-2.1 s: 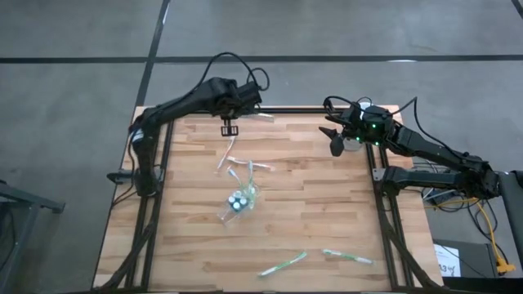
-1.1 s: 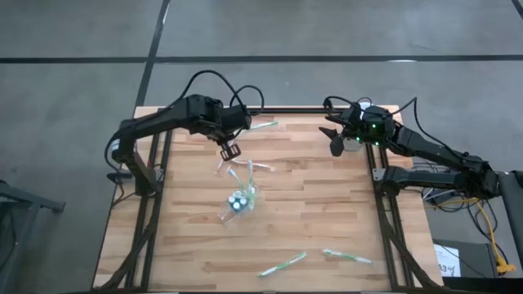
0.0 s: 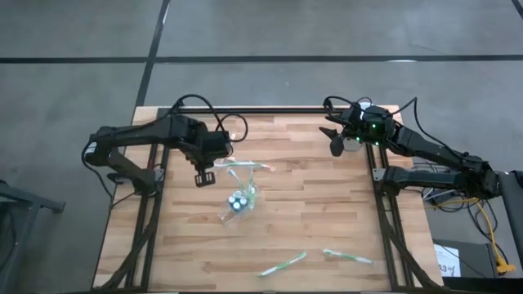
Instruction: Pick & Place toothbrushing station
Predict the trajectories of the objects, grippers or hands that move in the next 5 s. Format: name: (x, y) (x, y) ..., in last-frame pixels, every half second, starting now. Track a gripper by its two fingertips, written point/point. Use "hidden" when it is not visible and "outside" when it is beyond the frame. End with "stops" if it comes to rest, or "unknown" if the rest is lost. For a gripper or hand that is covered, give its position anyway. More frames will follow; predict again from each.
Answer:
green and white toothbrush: (238, 165) (238, 164) (245, 158) (249, 154) stops
robot's left gripper: (209, 163)/(209, 163) (207, 163)/(207, 164) (220, 157)/(220, 157) stops
robot's right gripper: (319, 128)/(324, 118) (319, 128)/(324, 118) (319, 128)/(324, 118) (319, 128)/(324, 118) (319, 128)/(324, 118) (318, 127)/(324, 119) (312, 131)/(315, 125) (292, 148)/(292, 136) (279, 148)/(280, 137) (267, 154)/(266, 142) (267, 153)/(266, 141)

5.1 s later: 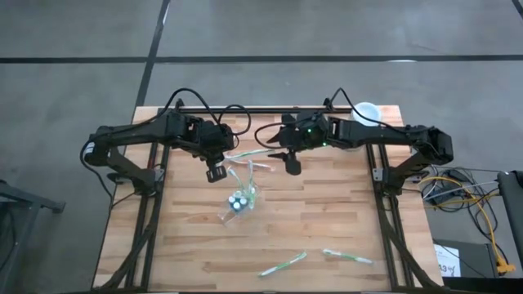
green and white toothbrush: (249, 153) (249, 152) (249, 151) (249, 151) (249, 151) (250, 149) (250, 144) (250, 139) (251, 138) stops
robot's left gripper: (222, 157)/(222, 157) (222, 156)/(222, 157) (222, 156)/(222, 157) (222, 156)/(222, 157) (222, 156)/(222, 157) (225, 152)/(226, 156) (221, 140)/(224, 145) (221, 145)/(225, 153) (221, 146)/(224, 155) (224, 153)/(223, 163) (229, 156)/(227, 166)
robot's right gripper: (268, 155)/(267, 143) (269, 150)/(269, 145) (266, 149)/(266, 146) (266, 149)/(266, 147) (266, 148)/(266, 148) (266, 148)/(266, 147) (267, 144)/(267, 143) (268, 139)/(269, 138) stops

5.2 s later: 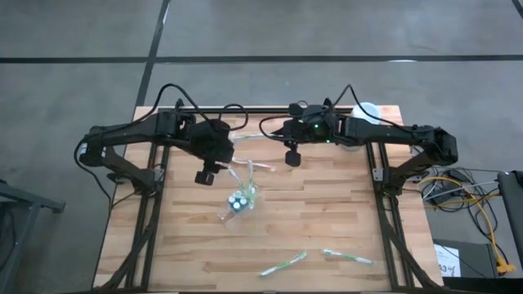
green and white toothbrush: (255, 136) (264, 132) (273, 127) (270, 127) (263, 130) (245, 137) stops
robot's left gripper: (229, 156)/(226, 167) (234, 155)/(229, 166) (254, 151)/(251, 163) (246, 141)/(246, 153) (220, 132)/(223, 143) (216, 132)/(218, 142) (215, 130)/(218, 140) (217, 131)/(218, 142) (216, 128)/(218, 138) (217, 132)/(218, 137) (218, 134)/(218, 136)
robot's right gripper: (270, 137)/(270, 136) (290, 130)/(290, 129) (297, 128)/(297, 127) (299, 132)/(299, 131) (288, 132)/(288, 131) (267, 138)/(267, 137) stops

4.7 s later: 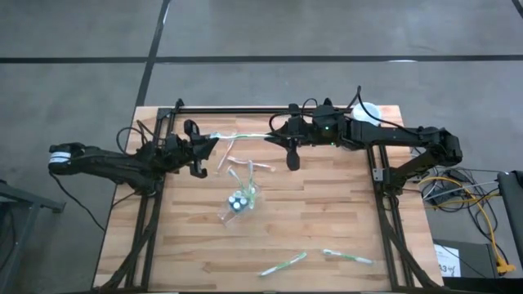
green and white toothbrush: (241, 136) (242, 135) (242, 135) (243, 134) (247, 141) (243, 150) (242, 165) (243, 181) (243, 187) stops
robot's left gripper: (218, 134)/(218, 136) (218, 134)/(218, 136) (218, 134)/(218, 136) (218, 134)/(219, 135) (230, 138)/(231, 140) (234, 142)/(235, 143) (227, 155)/(227, 157) (236, 173)/(236, 175) (233, 179)/(233, 181) (235, 175)/(236, 181) (237, 170)/(238, 179)
robot's right gripper: (265, 139)/(265, 138) (265, 142)/(265, 135) (268, 142)/(269, 133) (276, 146)/(277, 137) (289, 133)/(293, 124) (294, 132)/(299, 124) stops

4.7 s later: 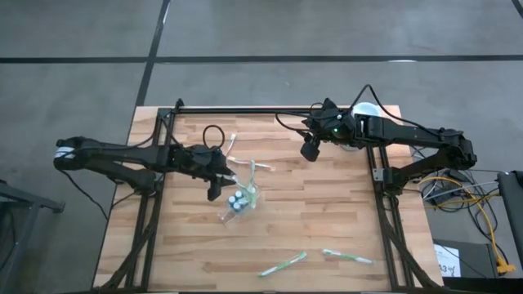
robot's left gripper: (234, 175)/(235, 182) (239, 165)/(240, 173) (236, 131)/(240, 140) (208, 126)/(214, 133) (214, 148)/(218, 156) (206, 125)/(214, 129) (216, 127)/(223, 132) (224, 124)/(230, 128) (226, 128)/(233, 132) (230, 132)/(237, 136) (231, 135)/(237, 139)
robot's right gripper: (297, 131)/(301, 123) (297, 131)/(301, 123) (297, 131)/(301, 123) (297, 132)/(301, 125) (294, 152)/(296, 144) (294, 139)/(298, 131) stops

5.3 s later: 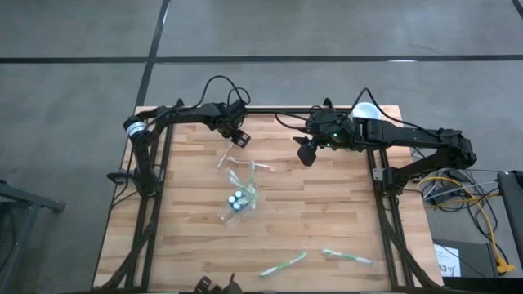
pink and white toothbrush: (226, 152) (223, 150) (221, 149) (226, 138) (223, 106) (217, 116) (211, 139) (205, 162) (203, 178) (206, 186) (211, 190)
robot's left gripper: (231, 134)/(237, 137) (231, 140)/(234, 142) (234, 139)/(234, 139) (237, 132)/(238, 132) (232, 101)/(233, 102) (211, 99)/(212, 99) (214, 122)/(214, 122) (207, 158)/(207, 159) (205, 177)/(205, 178) (204, 187)/(203, 188) (213, 193)/(212, 194)

